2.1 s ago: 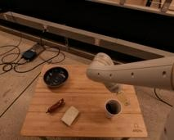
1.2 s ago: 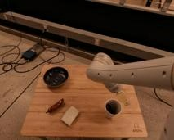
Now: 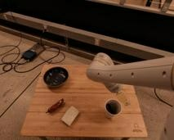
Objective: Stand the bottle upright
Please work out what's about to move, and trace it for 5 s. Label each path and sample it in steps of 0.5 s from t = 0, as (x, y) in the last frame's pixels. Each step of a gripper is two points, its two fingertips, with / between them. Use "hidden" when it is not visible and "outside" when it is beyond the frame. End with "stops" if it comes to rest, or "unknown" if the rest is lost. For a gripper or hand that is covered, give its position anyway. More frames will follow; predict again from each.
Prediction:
robot's right gripper: (127, 105)/(117, 87) (127, 105)/(117, 87) (126, 100)/(117, 83) (122, 85)/(115, 72) (115, 80)/(109, 67) (112, 79)/(107, 67) (108, 82)/(104, 70) (106, 84)/(102, 73) (105, 84)/(101, 73) (104, 82)/(103, 77) (104, 79)/(103, 77)

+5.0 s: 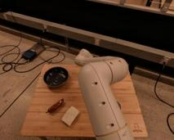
robot's right gripper: (104, 79)/(103, 77) (103, 76)/(102, 74) (100, 73)/(99, 72) (100, 73)/(99, 71) (99, 72)/(98, 70) (100, 72)/(99, 70) (101, 74)/(100, 72) (101, 74)/(100, 72) (100, 74)/(99, 72) (101, 74)/(101, 72) (102, 75)/(101, 73)

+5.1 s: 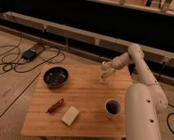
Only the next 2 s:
robot's right gripper: (102, 75)/(101, 73) (103, 79)/(100, 71) (104, 81)/(100, 70) stops

